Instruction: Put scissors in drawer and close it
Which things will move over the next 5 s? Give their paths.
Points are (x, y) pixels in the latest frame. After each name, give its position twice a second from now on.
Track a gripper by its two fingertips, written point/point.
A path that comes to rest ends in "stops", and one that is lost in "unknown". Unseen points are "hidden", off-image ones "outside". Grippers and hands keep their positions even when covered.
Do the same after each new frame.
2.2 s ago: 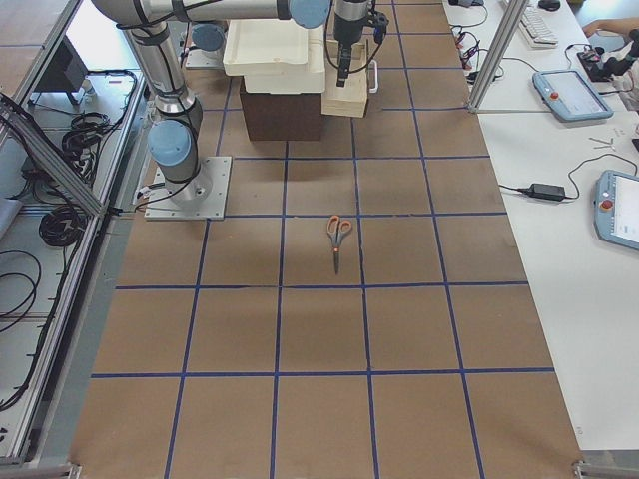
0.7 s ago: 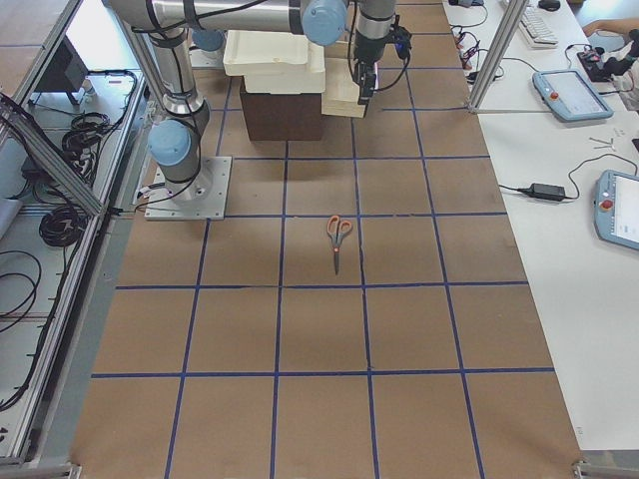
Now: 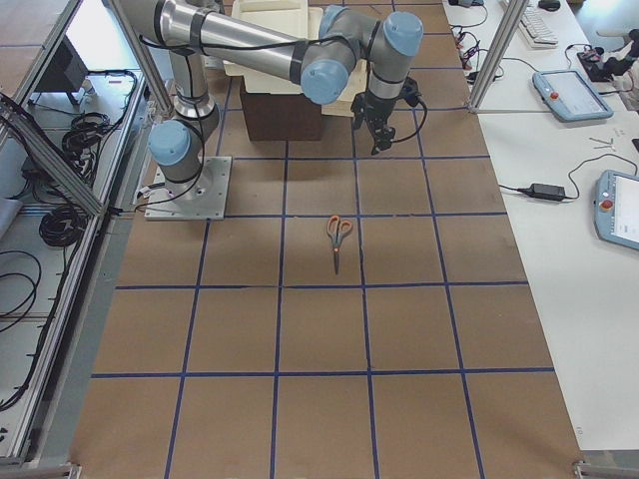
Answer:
orange-handled scissors: (337, 239) (337, 239) (337, 239) (337, 239) (337, 239) (337, 239) (337, 239) (337, 239) (337, 239) (348, 227) (360, 198)
robot's right gripper: (358, 145)/(377, 167) (346, 197)/(373, 212) (332, 222)/(362, 226) (322, 237)/(350, 240) (322, 239)/(350, 239) (324, 242)/(351, 240) (323, 244)/(347, 243) (327, 244)/(342, 243) (331, 243)/(340, 243) (343, 235)/(353, 235) (364, 189)/(374, 190)

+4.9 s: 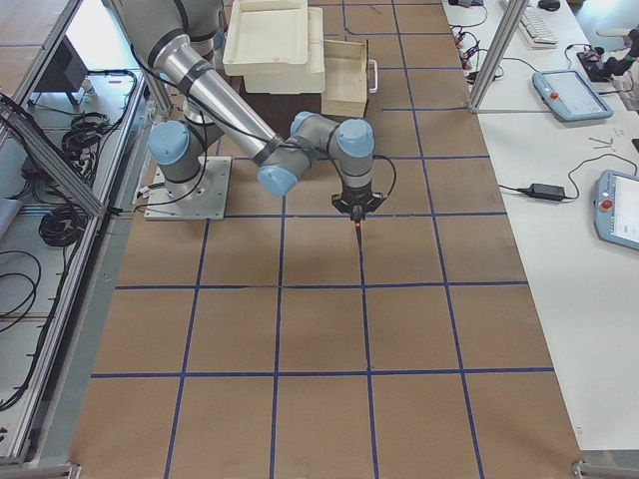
orange-handled scissors: (357, 217) (367, 145) (370, 93) (365, 76) (359, 62) (351, 62) (349, 65) (347, 69) (345, 73) stops
robot's right gripper: (359, 206)/(369, 206) (373, 135)/(383, 136) (362, 88)/(371, 88) (357, 68)/(366, 68) (354, 60)/(362, 60) (347, 63)/(355, 63) (343, 67)/(351, 68) (341, 72)/(349, 73) (341, 74)/(349, 75) (338, 75)/(347, 76) (337, 70)/(352, 72)

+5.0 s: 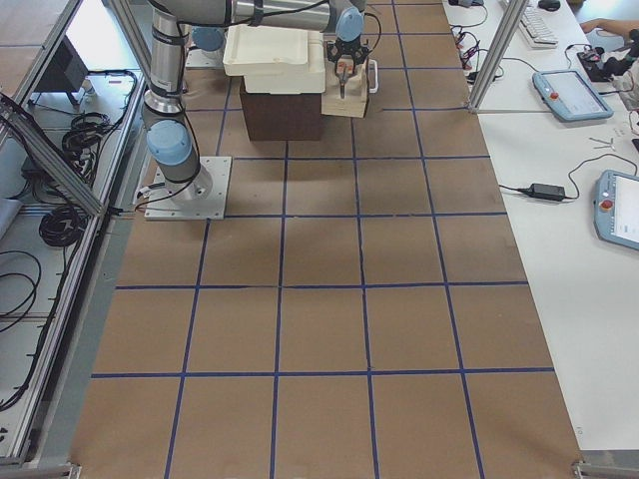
robot's left gripper: outside outside outside outside outside outside (379, 7)/(383, 15) (387, 32)/(392, 41) (381, 41)/(386, 49) (369, 37)/(373, 46) (367, 36)/(371, 45)
robot's right gripper: (337, 70)/(353, 72) (346, 55)/(364, 58) (354, 63)/(374, 71) (354, 59)/(364, 76) (349, 51)/(349, 71) (346, 57)/(345, 77) (345, 61)/(344, 81) (342, 63)/(343, 84) stops

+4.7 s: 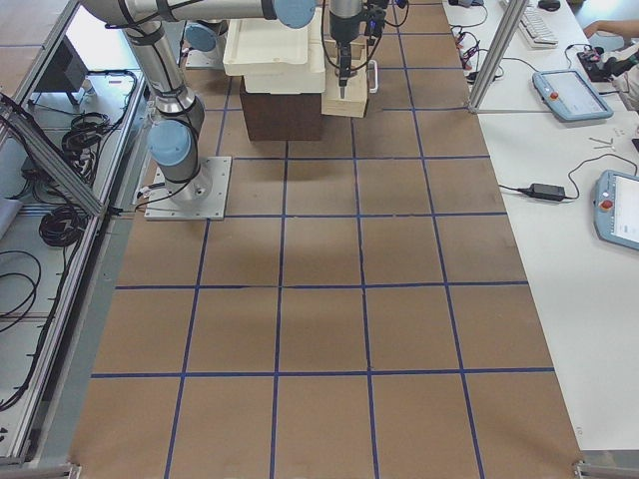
orange-handled scissors: (343, 78) (343, 78) (343, 78) (343, 77) (340, 76) (336, 75) (331, 75) (327, 75) hidden hidden hidden
wooden drawer with white handle: (345, 78) (345, 78) (345, 78) (345, 77) (342, 77) (338, 76) (333, 76) (327, 76) (319, 76) (311, 76) (306, 76)
robot's left gripper: (366, 37)/(370, 46) (373, 35)/(377, 43) (370, 42)/(373, 50) (365, 43)/(368, 52) (359, 41)/(362, 50) (354, 41)/(357, 50) (349, 39)/(351, 48) (341, 36)/(343, 45) (336, 38)/(338, 47) (329, 36)/(331, 46) (322, 36)/(324, 45)

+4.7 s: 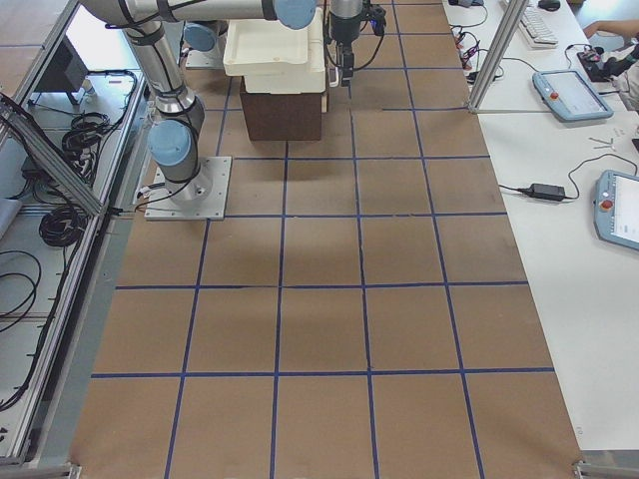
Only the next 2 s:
robot's left gripper: (325, 35)/(327, 44) (321, 37)/(323, 46) (336, 28)/(338, 37) outside/(359, 5) outside

